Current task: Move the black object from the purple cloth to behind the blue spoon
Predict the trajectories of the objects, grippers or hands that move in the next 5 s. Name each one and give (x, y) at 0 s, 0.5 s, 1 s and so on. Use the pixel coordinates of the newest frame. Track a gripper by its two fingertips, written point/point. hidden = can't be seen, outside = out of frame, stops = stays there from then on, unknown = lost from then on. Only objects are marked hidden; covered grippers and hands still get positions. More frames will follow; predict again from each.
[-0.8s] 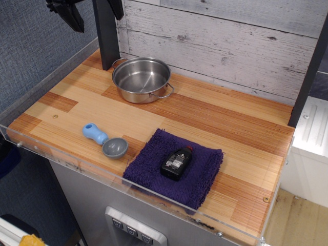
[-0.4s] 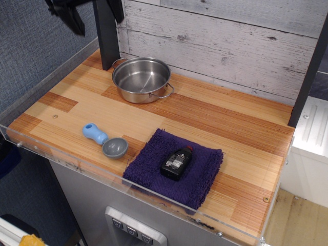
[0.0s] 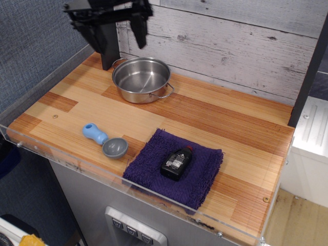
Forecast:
small black bottle with red cap: (177, 163) (177, 163) (177, 163) (177, 163) (177, 163) (177, 163) (174, 162) (174, 163) (170, 123) (145, 87) (109, 72)
black robot gripper: (102, 54)/(142, 48) (120, 82)/(162, 84) (131, 120)/(170, 128) (140, 145)/(178, 160) (148, 161)/(185, 179) (153, 163)/(189, 178) (159, 162)/(186, 173) (162, 163)/(185, 173) (159, 125)/(181, 132) (133, 89)/(155, 94) (97, 73)/(118, 78)

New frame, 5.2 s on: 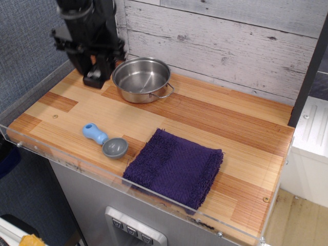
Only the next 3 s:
small black bottle with red cap: (96, 74) (88, 93) (87, 110) (101, 114) stops
black robot gripper: (84, 75)/(105, 80) (77, 95)/(97, 99) (76, 113)/(96, 116) (88, 120)/(117, 122) (88, 120)/(124, 123) (88, 97)/(126, 100) (89, 74)/(128, 78)

